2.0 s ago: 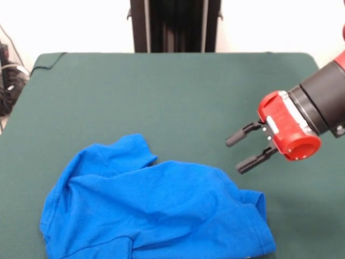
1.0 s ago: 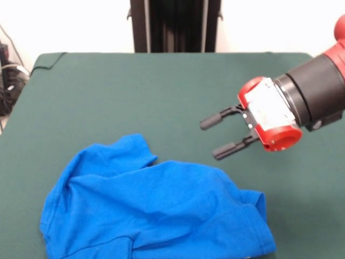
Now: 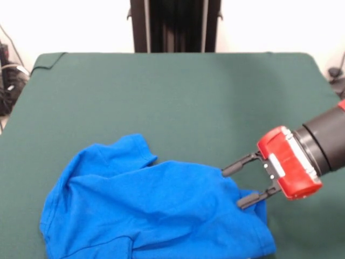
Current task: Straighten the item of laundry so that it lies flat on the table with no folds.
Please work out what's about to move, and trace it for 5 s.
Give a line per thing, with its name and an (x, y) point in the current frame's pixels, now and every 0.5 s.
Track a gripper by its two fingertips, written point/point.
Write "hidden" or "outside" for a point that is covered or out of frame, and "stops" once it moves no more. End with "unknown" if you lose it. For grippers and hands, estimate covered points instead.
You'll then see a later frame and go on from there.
gripper: (236, 196)/(224, 172) (242, 214)/(231, 191) (260, 221)/(247, 198) (274, 225)/(261, 202) (271, 233)/(258, 209) (273, 238)/(260, 214) (268, 229)/(258, 204) (268, 230)/(258, 205) (270, 232)/(259, 208) (273, 233)/(263, 208) (274, 234)/(264, 209)

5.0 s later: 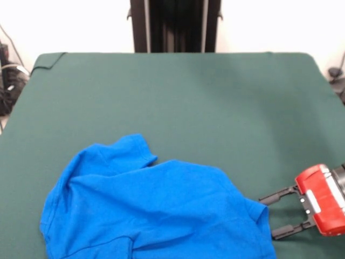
blue T-shirt: (151, 211) (151, 211) (151, 211) (151, 211) (151, 211) (150, 211) (150, 210) (150, 210) (150, 210) (146, 210) (142, 210)
gripper: (274, 234)/(264, 210) (275, 235)/(264, 210) (276, 236)/(265, 211) (275, 236)/(264, 211) (271, 237)/(260, 212) (253, 239)/(244, 213) (246, 241)/(238, 215) (247, 241)/(239, 215) (248, 240)/(239, 215) (234, 243)/(226, 217) (212, 255)/(204, 228)

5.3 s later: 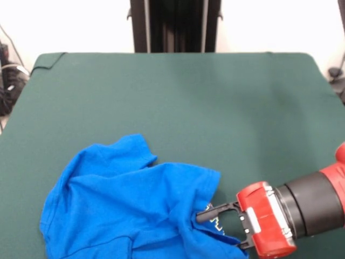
blue T-shirt: (139, 210) (143, 210) (146, 208) (146, 207) (146, 207) (147, 203) stops
gripper: (208, 253)/(200, 226) (224, 232)/(216, 205) (230, 210)/(225, 186) (226, 209)/(222, 186) (224, 208)/(220, 184) (234, 182)/(232, 159) (240, 169)/(239, 147) (241, 171)/(240, 150) (252, 182)/(251, 161) (264, 186)/(262, 164) (268, 202)/(263, 178)

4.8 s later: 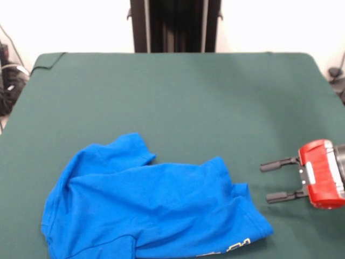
blue T-shirt: (149, 204) (149, 204) (148, 205) (143, 205) (137, 206) (131, 207) (130, 206) (129, 205) (127, 204) (122, 204) (111, 207)
gripper: (268, 199)/(264, 176) (259, 215)/(253, 191) (248, 225)/(241, 201) (237, 235)/(228, 210) (220, 243)/(209, 217) (198, 243)/(189, 217) (196, 232)/(189, 206) (191, 228)/(184, 200) (182, 222)/(175, 195) (170, 222)/(164, 195) (149, 228)/(146, 203)

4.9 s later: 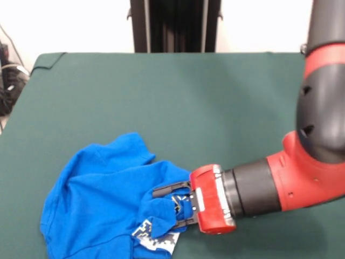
blue T-shirt: (117, 205) (95, 212) (101, 216) (106, 216) (106, 216) (101, 214) (101, 206) (110, 199) (132, 194) (138, 195) (139, 195)
gripper: (160, 225)/(156, 199) (123, 245)/(120, 218) outside/(108, 254) outside/(144, 257) outside/(152, 257) outside/(140, 238) (150, 224)/(146, 199) (166, 208)/(159, 184) (218, 180)/(211, 158) (270, 152)/(262, 132) (282, 171)/(272, 151)

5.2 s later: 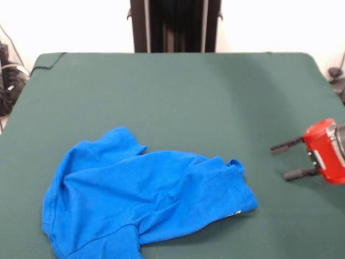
gripper: (285, 175)/(275, 156) (284, 196)/(273, 177) (278, 203)/(266, 183) (276, 205)/(262, 184) (276, 208)/(260, 188) (275, 210)/(257, 192) (274, 214)/(255, 197) (274, 213)/(254, 197) (273, 211)/(253, 196) (262, 201)/(242, 186) (239, 194)/(221, 180)

